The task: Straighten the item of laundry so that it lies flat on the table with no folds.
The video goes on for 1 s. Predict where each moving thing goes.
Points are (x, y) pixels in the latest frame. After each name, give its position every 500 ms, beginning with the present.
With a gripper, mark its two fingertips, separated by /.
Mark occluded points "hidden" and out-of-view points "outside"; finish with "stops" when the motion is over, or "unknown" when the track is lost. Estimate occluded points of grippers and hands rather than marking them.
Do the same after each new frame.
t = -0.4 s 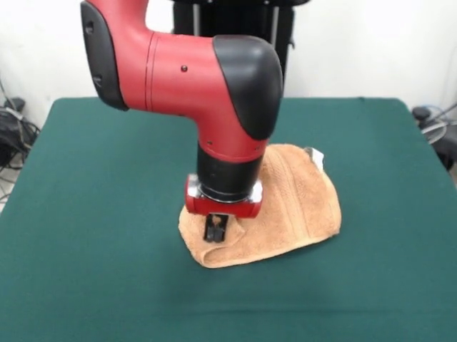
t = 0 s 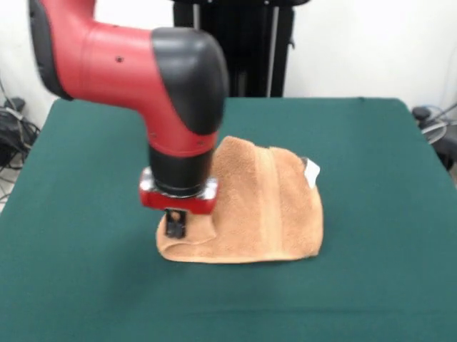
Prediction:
orange towel: (246, 206) (235, 212) (228, 219)
gripper: (189, 234)/(189, 234) (164, 248)/(164, 248) (161, 255)/(161, 255)

